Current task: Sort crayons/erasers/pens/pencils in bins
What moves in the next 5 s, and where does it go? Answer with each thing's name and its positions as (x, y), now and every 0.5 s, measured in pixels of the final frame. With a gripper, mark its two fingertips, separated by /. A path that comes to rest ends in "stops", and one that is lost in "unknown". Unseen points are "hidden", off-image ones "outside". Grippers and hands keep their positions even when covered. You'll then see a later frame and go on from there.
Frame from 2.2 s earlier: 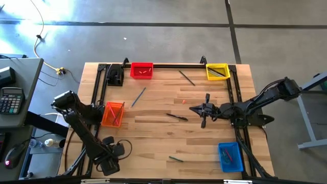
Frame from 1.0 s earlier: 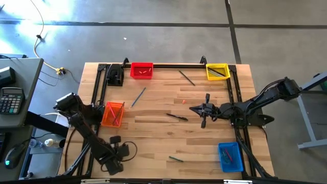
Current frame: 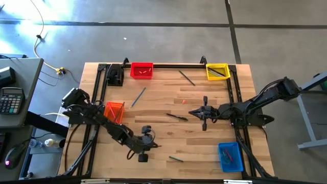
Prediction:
red crayon: (158, 146) (168, 134) (168, 129) (168, 126) (168, 125) (168, 124) (172, 122) (189, 128) hidden hidden hidden
robot's left gripper: (158, 146)/(158, 146) (167, 135)/(167, 135) (167, 127)/(167, 127) (168, 127)/(168, 127) (169, 125)/(169, 126) (169, 125)/(169, 128) stops
robot's right gripper: (189, 113)/(189, 113) (182, 119)/(182, 118) (173, 125)/(173, 119) (168, 127)/(168, 120) (167, 125)/(167, 122) (167, 124)/(167, 124) (171, 122)/(171, 121) (186, 125)/(186, 125) (203, 129)/(203, 129) (221, 148)/(221, 147) (225, 154)/(226, 154)

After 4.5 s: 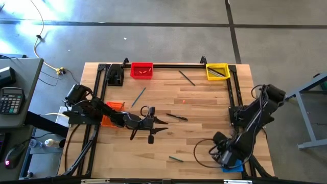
robot's left gripper: (168, 125)/(168, 128) (168, 125)/(168, 128) (168, 125)/(168, 128) (167, 124)/(167, 127) (162, 121)/(162, 122) (150, 107)/(150, 107) (141, 95)/(142, 97) (139, 92)/(140, 95) (140, 95)/(140, 97) (143, 96)/(143, 96) (151, 95)/(151, 95)
robot's right gripper: (221, 148)/(221, 147) (225, 154)/(226, 154) (227, 153)/(228, 152) (229, 155)/(231, 151) (203, 139)/(203, 139) (187, 129)/(187, 129) (184, 127)/(184, 127) (184, 127)/(184, 127) (184, 127)/(184, 127) (184, 127)/(184, 127) (185, 129)/(185, 129)

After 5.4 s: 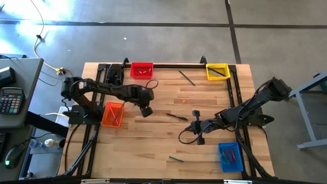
blue pencil: (140, 101) (126, 96) (127, 96) (128, 97) (131, 98) (135, 105) (133, 117) hidden hidden hidden hidden
orange basket: (113, 114) (113, 114) (113, 114) (113, 114) (113, 114) (113, 114) (111, 121) stops
dark pencil: (118, 113) (118, 113) (118, 113) (118, 113) (118, 113) (118, 113) (118, 121) (118, 121) (118, 121) hidden hidden
robot's left gripper: (148, 103)/(148, 103) (141, 96)/(142, 97) (131, 87)/(133, 90) (130, 88)/(132, 90) (132, 92)/(133, 93) (137, 106)/(137, 107) (143, 119)/(143, 119) (154, 118)/(154, 118) (138, 121)/(138, 121) (122, 114)/(122, 114) (122, 115)/(122, 115)

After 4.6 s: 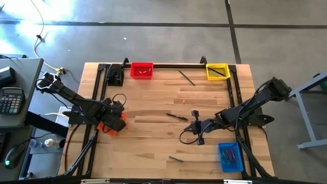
blue pencil: hidden hidden (118, 101) (118, 100) (119, 99) (119, 99) (120, 98) (121, 97) (122, 96) (127, 95) (139, 95)
robot's left gripper: (122, 114)/(122, 114) (122, 115)/(122, 115) (126, 104)/(126, 104) (118, 97)/(118, 98) (120, 98)/(122, 101) (118, 97)/(120, 101) (117, 99)/(119, 101) (118, 100)/(119, 100) (126, 93)/(126, 93) (134, 84)/(134, 84) (140, 83)/(140, 83)
robot's right gripper: (184, 130)/(184, 130) (184, 130)/(184, 130) (179, 128)/(179, 128) (174, 118)/(174, 118) (174, 107)/(174, 107) (174, 103)/(174, 103) stops

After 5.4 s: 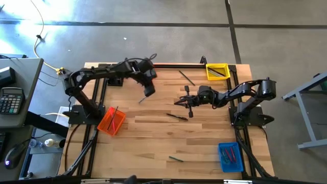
blue pencil: (148, 95) (149, 96) (151, 98) (152, 99) (152, 101) (155, 102) (156, 100) (155, 98) (155, 98) stops
robot's left gripper: (153, 87)/(153, 87) (157, 97)/(157, 97) (144, 98)/(144, 101) (143, 100)/(143, 102) (141, 102)/(141, 102) (145, 104)/(145, 104) (146, 107)/(146, 107) (152, 100)/(152, 100) (150, 97)/(150, 97) stops
robot's right gripper: (174, 104)/(174, 104) (174, 105)/(174, 105) (175, 105)/(175, 105) (175, 105)/(175, 105) (175, 105)/(175, 105) (175, 103)/(175, 103) (169, 107)/(169, 103) (163, 104)/(164, 100) (161, 104)/(162, 101) (163, 102)/(163, 101) (164, 99)/(165, 98)

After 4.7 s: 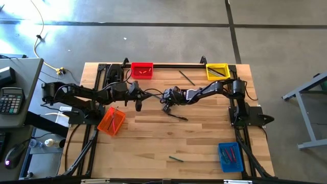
blue pencil: (155, 98) (155, 94) (148, 88) (145, 95) (143, 99) (141, 103) (142, 104) (142, 106) (134, 111) (114, 120) (114, 119)
robot's left gripper: (152, 95)/(152, 95) (146, 95)/(146, 95) (145, 93)/(145, 96) (143, 91)/(143, 96) (143, 95)/(141, 100) (142, 100)/(142, 102) (143, 101)/(143, 101) (150, 107)/(150, 107) (143, 110)/(143, 110) (122, 112)/(122, 112) (121, 115)/(121, 115)
robot's right gripper: (164, 100)/(164, 100) (162, 98)/(162, 98) (155, 95)/(155, 95) (151, 100)/(151, 100) (149, 107)/(149, 107) (149, 108)/(149, 108) (150, 112)/(153, 107) (162, 123)/(164, 120) (164, 129)/(165, 128) stops

